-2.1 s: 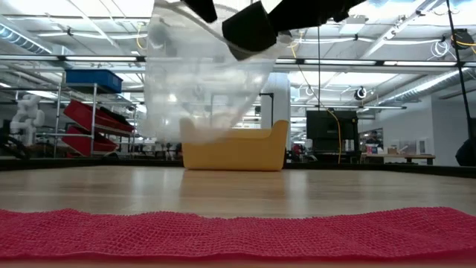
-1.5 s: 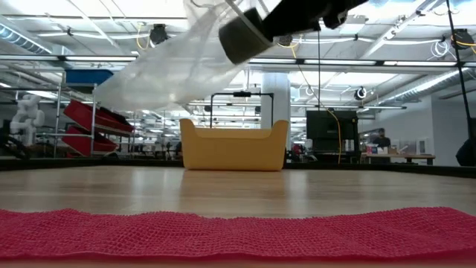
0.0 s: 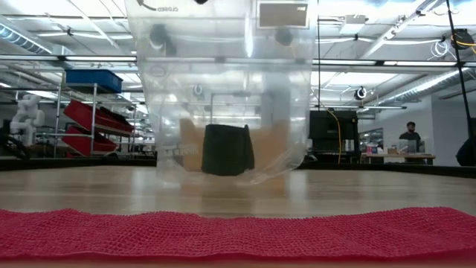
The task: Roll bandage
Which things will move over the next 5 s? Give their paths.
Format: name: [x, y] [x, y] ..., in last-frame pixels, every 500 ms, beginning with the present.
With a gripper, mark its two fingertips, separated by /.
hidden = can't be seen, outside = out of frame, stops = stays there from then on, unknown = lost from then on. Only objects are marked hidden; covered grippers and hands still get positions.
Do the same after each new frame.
clear plastic zip bag: [225, 83] [210, 84] [195, 85] [183, 95] [171, 106] [160, 118] [149, 172] stops
black bandage roll: [228, 150] [207, 148] [187, 146] [178, 149] [171, 153] [164, 157] [160, 166] stops
robot's left gripper: outside [193, 3]/[194, 3] [176, 15]/[176, 15] [179, 29]/[179, 29] [164, 70]/[164, 72] [154, 62]/[149, 69] [154, 57]/[143, 66] outside outside outside outside

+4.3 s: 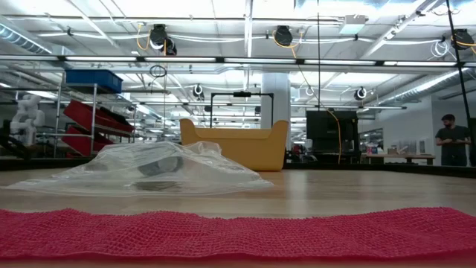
red bandage: [238, 234] [239, 234] [240, 235] [241, 236] [241, 236] [239, 237] [238, 237] [241, 238] [253, 229] [293, 181] [333, 133]

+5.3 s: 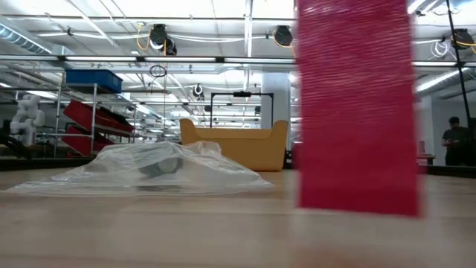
red bandage: [357, 104] [378, 100] [394, 98] [393, 100] [381, 96] [277, 114] [117, 119] [207, 126] [214, 132] [179, 132] [176, 131]

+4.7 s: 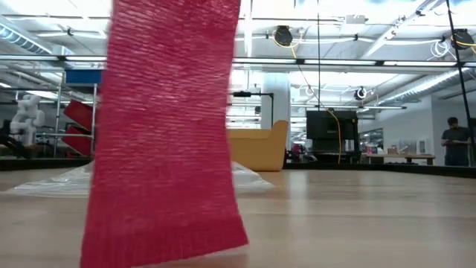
red bandage: [165, 132] [184, 131] [181, 131] [185, 132] [179, 131] [169, 128] [144, 122] [124, 114] [109, 102] [119, 98] [138, 93]

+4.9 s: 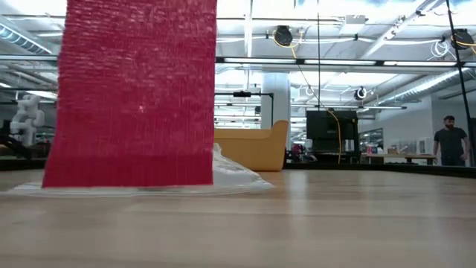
red bandage: [135, 94] [150, 92] [63, 33] hidden hidden hidden hidden hidden hidden hidden hidden

